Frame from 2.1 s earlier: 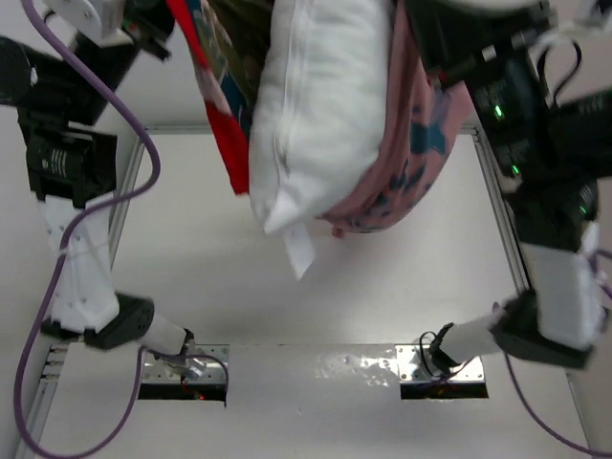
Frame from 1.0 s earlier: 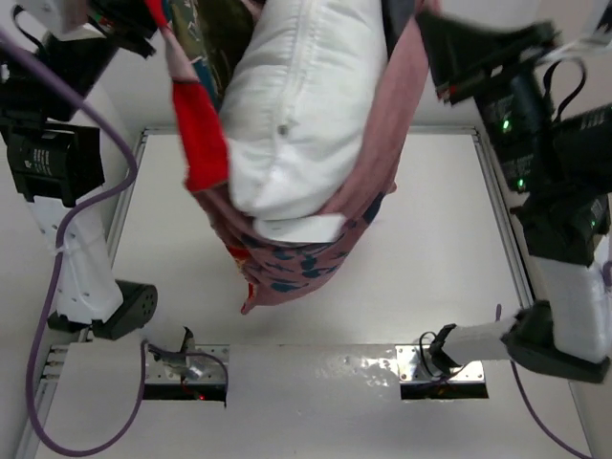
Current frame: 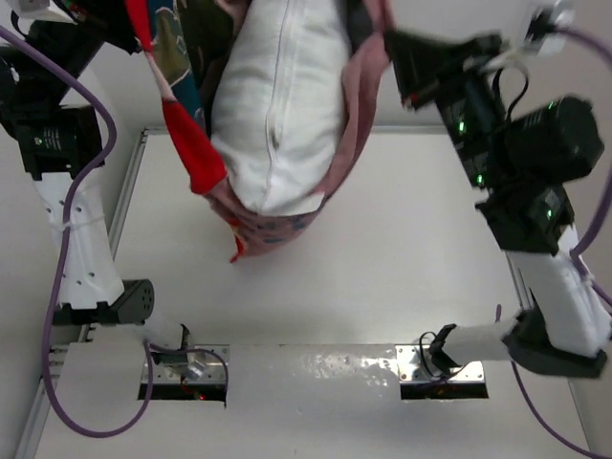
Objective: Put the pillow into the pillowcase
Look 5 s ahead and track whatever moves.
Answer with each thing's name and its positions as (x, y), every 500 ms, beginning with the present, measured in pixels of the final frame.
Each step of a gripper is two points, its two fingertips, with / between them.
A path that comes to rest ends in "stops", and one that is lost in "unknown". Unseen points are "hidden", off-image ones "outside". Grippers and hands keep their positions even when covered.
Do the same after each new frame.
white pillow: (280, 115) (265, 135) (248, 154) (235, 152) (242, 142) (251, 127) (262, 110) (267, 102) (267, 104) (271, 102) (274, 98)
red cartoon-print pillowcase: (266, 115) (250, 144) (233, 144) (225, 130) (232, 133) (248, 124) (268, 111) (278, 105) (278, 107) (283, 104) (286, 101)
robot's left gripper: outside outside outside outside outside/(175, 25) (155, 46)/(170, 86) (184, 74)/(185, 86) outside (182, 137)/(201, 155) (191, 131)/(211, 158) (223, 148)/(238, 172)
robot's right gripper: (392, 24)/(393, 24) (376, 39)/(376, 39) (299, 75)/(346, 58) (266, 114)/(305, 101) (277, 67)/(280, 67) (310, 20)/(313, 21) (330, 11)/(333, 12) (323, 14)/(326, 15) (322, 15)/(325, 16) (331, 8)/(335, 9) (337, 7)/(340, 8)

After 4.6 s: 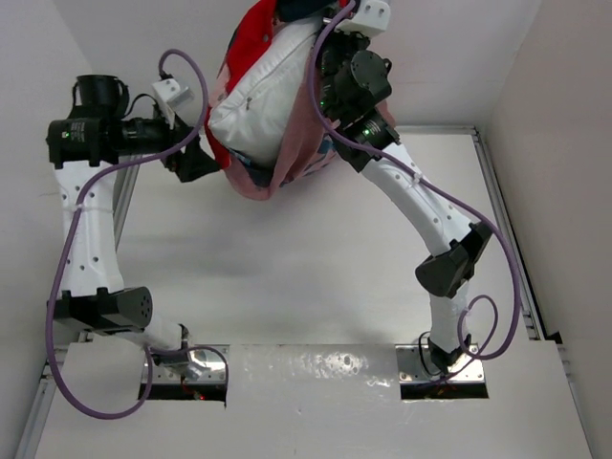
white pillow: (273, 100) (274, 98) (260, 88) (246, 101) (200, 101) (235, 137) (287, 228) (290, 295) (293, 275) (309, 225) (313, 213)
red cartoon-print pillowcase: (284, 103) (287, 100) (254, 94) (238, 105) (195, 103) (226, 132) (280, 228) (292, 305) (295, 286) (311, 233) (311, 221)
robot's left gripper: (202, 139)/(221, 166) (227, 159)/(236, 172) (115, 69)/(120, 72) (68, 6)/(72, 9) outside (85, 42)/(89, 45) outside/(19, 101) (45, 113)/(68, 120) (85, 124)/(95, 125) (156, 108)/(151, 97) outside
robot's right gripper: (334, 6)/(338, 7) (337, 7)/(340, 8) (360, 8)/(364, 9) outside (273, 23)/(275, 23) (349, 20)/(351, 20) (403, 213)/(438, 177) (335, 236)/(362, 231) (293, 221)/(294, 221) (342, 145)/(342, 145) (349, 153)/(350, 154)

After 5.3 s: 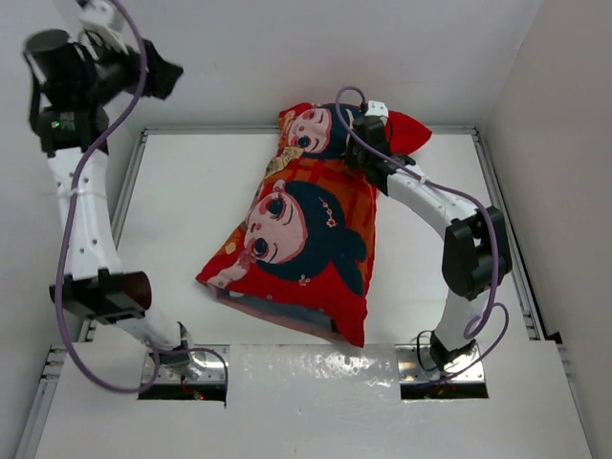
white pillow: (312, 215) (326, 203) (336, 194) (335, 194) (335, 194) (335, 192) (318, 141) (291, 180) (278, 213) (273, 215) (289, 209)
red cartoon-print pillowcase: (310, 223) (325, 211) (334, 202) (334, 202) (334, 201) (335, 199) (316, 138) (289, 183) (274, 221) (271, 223) (290, 216)
robot's left gripper: (152, 58)/(183, 68) (202, 144)/(225, 148) (248, 165)/(265, 170) (232, 228)/(242, 241) (237, 253)/(246, 271) (258, 261)/(258, 262) (210, 93)/(212, 95) (192, 180)/(194, 182) (104, 183)/(126, 198) (200, 182)/(217, 194) (247, 205)/(261, 215)
robot's right gripper: (350, 153)/(351, 153) (339, 112)/(362, 115) (354, 130)/(388, 132) (360, 226)/(393, 219) (367, 298)/(396, 298) (380, 294)/(380, 295) (390, 120)/(391, 120) (405, 220)/(423, 224) (409, 214)/(434, 218) (304, 203)/(327, 204) (316, 182)/(337, 185)

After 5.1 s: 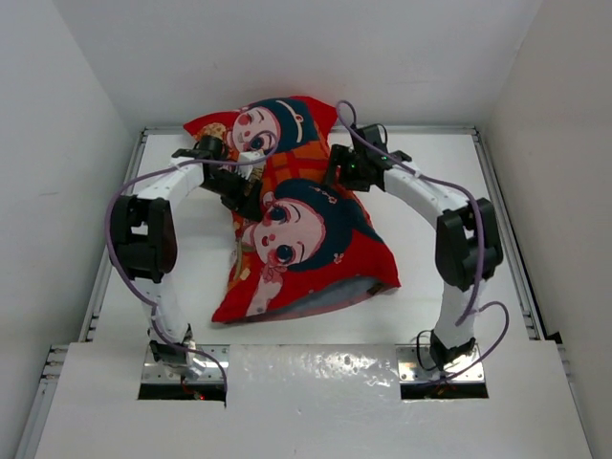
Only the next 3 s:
robot's left gripper: (250, 210)/(263, 220) (245, 210)/(258, 222) (240, 206)/(255, 218) (240, 204)/(255, 216) (185, 172)/(213, 183) (151, 182)/(184, 188) (152, 186)/(185, 191)
robot's right gripper: (323, 183)/(345, 187) (329, 193)/(351, 197) (334, 208)/(355, 214) (338, 215)/(360, 222) (374, 197)/(406, 207) (406, 205)/(442, 213) (416, 209)/(452, 220)

